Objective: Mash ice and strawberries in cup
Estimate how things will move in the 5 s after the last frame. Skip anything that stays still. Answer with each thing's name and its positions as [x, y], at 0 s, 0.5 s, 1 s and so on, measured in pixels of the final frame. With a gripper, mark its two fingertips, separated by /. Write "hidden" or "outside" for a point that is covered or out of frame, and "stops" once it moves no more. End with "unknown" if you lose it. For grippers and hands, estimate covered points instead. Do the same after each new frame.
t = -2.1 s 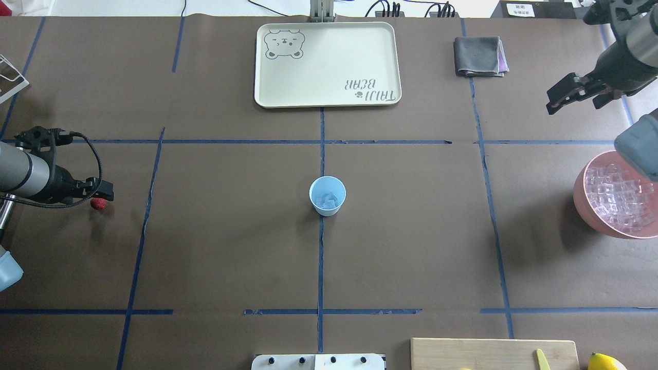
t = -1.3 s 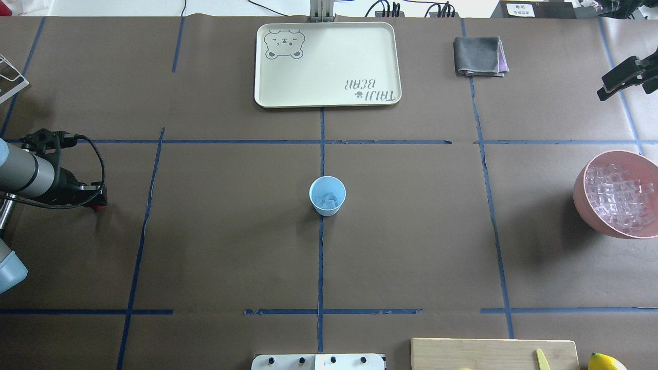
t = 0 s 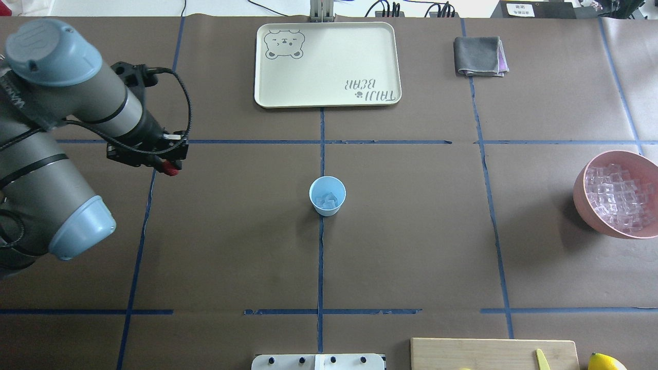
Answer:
red strawberry: [170, 168] [224, 169] [270, 172] [316, 174] [324, 183] [329, 191] [332, 196] stops
robot's left gripper: [161, 170]/[176, 168] [247, 166]/[261, 162] [290, 166]/[304, 161] [312, 176]/[325, 172] [317, 187]/[330, 183] [314, 187]/[344, 179] [305, 183]/[345, 172] [247, 167]/[286, 158] [136, 132]/[178, 130] [20, 132]/[62, 137] outside/[23, 161]

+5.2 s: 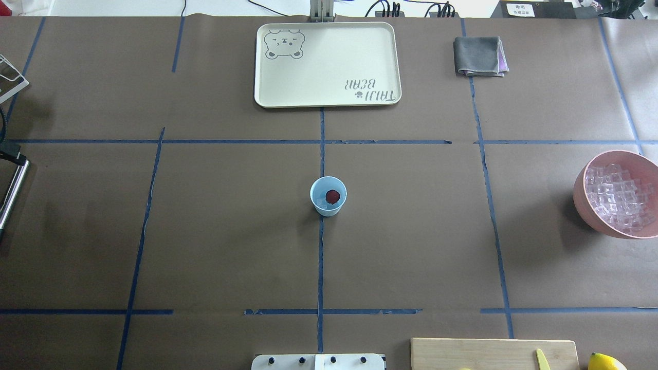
steel muddler with black tip: [10, 197] [10, 197] [10, 197] [10, 197] [10, 197] [17, 192] [53, 173] [121, 143] [183, 115] [209, 101] [225, 104]
robot's left gripper: outside/[23, 162] outside/[25, 165] outside/[34, 165] [2, 173]/[37, 171] [8, 175]/[35, 174] [21, 170]/[32, 170] [44, 138]/[56, 138] [110, 92]/[121, 95] [184, 81]/[195, 85] [202, 60]/[213, 64] [216, 62]/[228, 68]

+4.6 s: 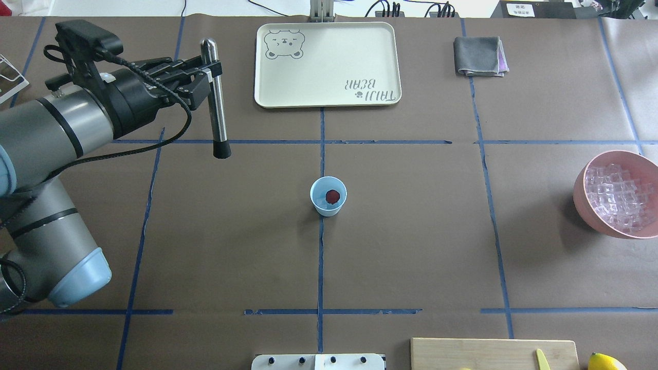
steel muddler with black tip: [215, 99] [229, 105] [272, 137] [307, 150] [325, 159] [327, 163] [324, 165] [322, 166] [323, 167] [325, 163] [327, 147]
robot's left gripper: [209, 61]/[221, 67] [218, 66]/[230, 73] [262, 110]/[276, 118] [302, 118]/[316, 126] [318, 131]/[330, 139] [319, 135]/[331, 142] [318, 138]/[329, 145] [317, 140]/[328, 147] [316, 142]/[327, 149] [321, 140]/[332, 147] [321, 121]/[333, 128]

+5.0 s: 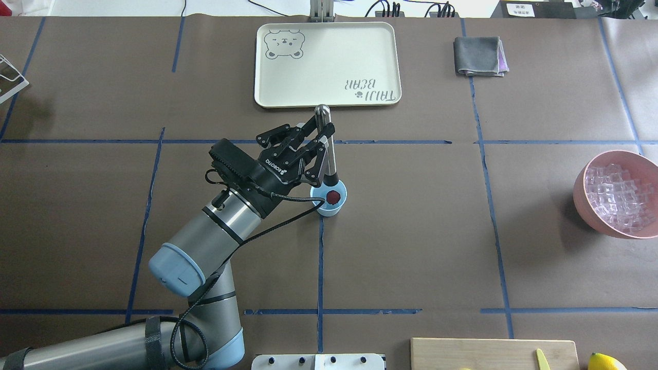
steel muddler with black tip: [327, 146] [312, 108] [280, 80] [221, 76] [145, 99] [74, 133] [25, 174] hidden hidden hidden hidden
robot's left gripper: [321, 118]/[333, 125] [303, 75]/[315, 82] [269, 44]/[279, 46] [211, 40]/[220, 38] [136, 69]/[144, 66] [70, 103]/[79, 99] [24, 147]/[35, 146] outside/[4, 171] outside stops

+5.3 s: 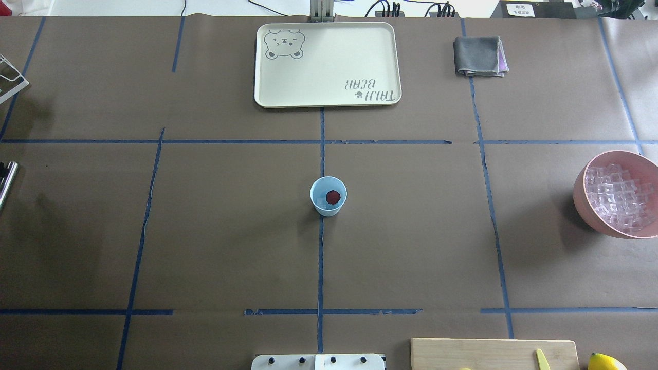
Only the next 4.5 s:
robot's left gripper: outside/[6, 173] outside/[13, 177] outside outside outside stops

